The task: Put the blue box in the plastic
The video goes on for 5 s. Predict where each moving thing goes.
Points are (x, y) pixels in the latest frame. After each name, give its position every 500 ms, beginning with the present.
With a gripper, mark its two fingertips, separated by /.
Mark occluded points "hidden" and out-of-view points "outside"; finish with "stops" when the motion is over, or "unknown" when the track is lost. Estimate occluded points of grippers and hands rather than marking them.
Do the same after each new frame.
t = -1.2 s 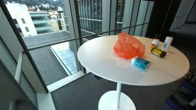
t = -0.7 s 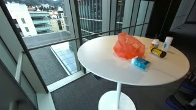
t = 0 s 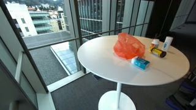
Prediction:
blue box with white end: (141, 63) (141, 63) (141, 63) (141, 63) (141, 63) (141, 63) (141, 63) (141, 63) (141, 63) (142, 63) (142, 58)
gripper: outside (190, 15)/(184, 18) (168, 30)/(161, 34) (162, 42)/(154, 47) (160, 44)/(152, 49) (151, 52)/(143, 57) (146, 56)/(139, 60) (147, 58)/(139, 63) (146, 62)/(140, 65) (146, 63)/(141, 66) (148, 59)/(143, 62)

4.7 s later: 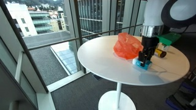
blue box with white end: (142, 63) (142, 56) (140, 46) (139, 45) (138, 45) (138, 44) (138, 47) (139, 49) (138, 51) stops
gripper: (148, 63)/(142, 66) (148, 55)/(143, 58) (146, 46)/(140, 48) (144, 42)/(137, 43) (142, 43)/(135, 44) (143, 45)/(136, 46) (143, 48)/(136, 49) (145, 47)/(135, 49) (148, 45)/(138, 48) (157, 39)/(146, 42) (168, 27)/(157, 31)

